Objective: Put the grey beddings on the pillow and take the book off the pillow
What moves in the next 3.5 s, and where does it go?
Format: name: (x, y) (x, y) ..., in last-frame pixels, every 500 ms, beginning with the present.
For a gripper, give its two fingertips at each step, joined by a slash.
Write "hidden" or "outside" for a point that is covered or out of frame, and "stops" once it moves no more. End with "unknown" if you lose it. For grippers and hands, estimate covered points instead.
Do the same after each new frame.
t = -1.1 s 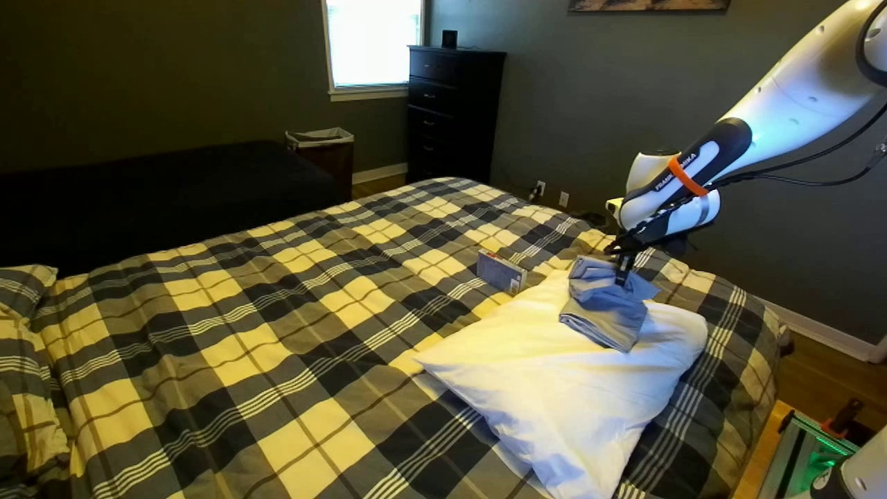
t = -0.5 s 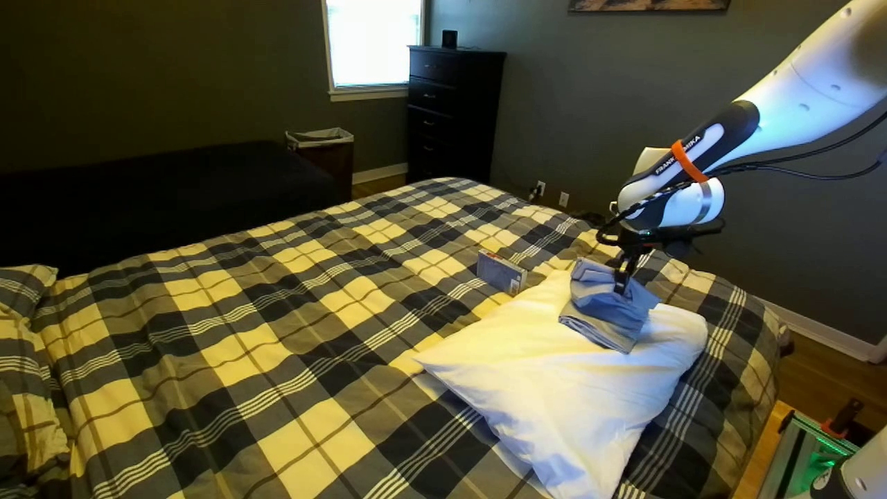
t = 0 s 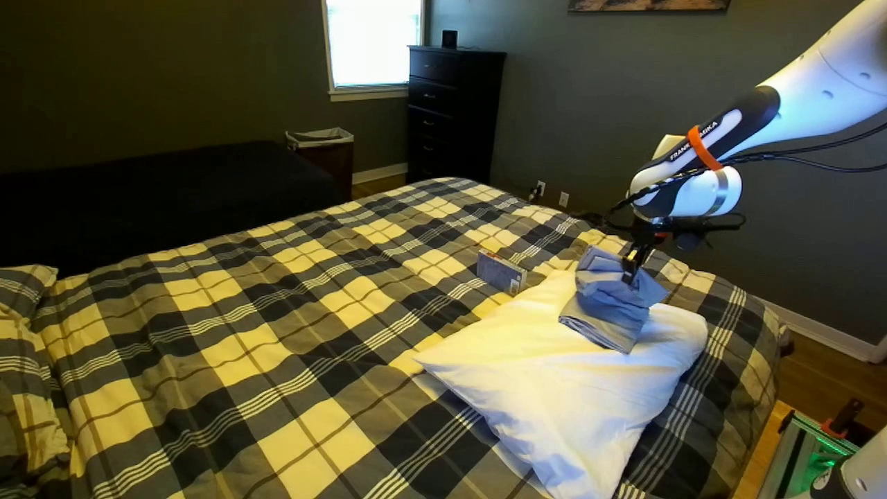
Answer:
gripper: (629, 281)/(628, 282) (636, 265)/(635, 266) (634, 263)/(633, 264) (622, 279)/(621, 280) (621, 302)/(618, 308) (619, 293)/(612, 310) (612, 278)/(605, 297) (613, 265)/(605, 284)

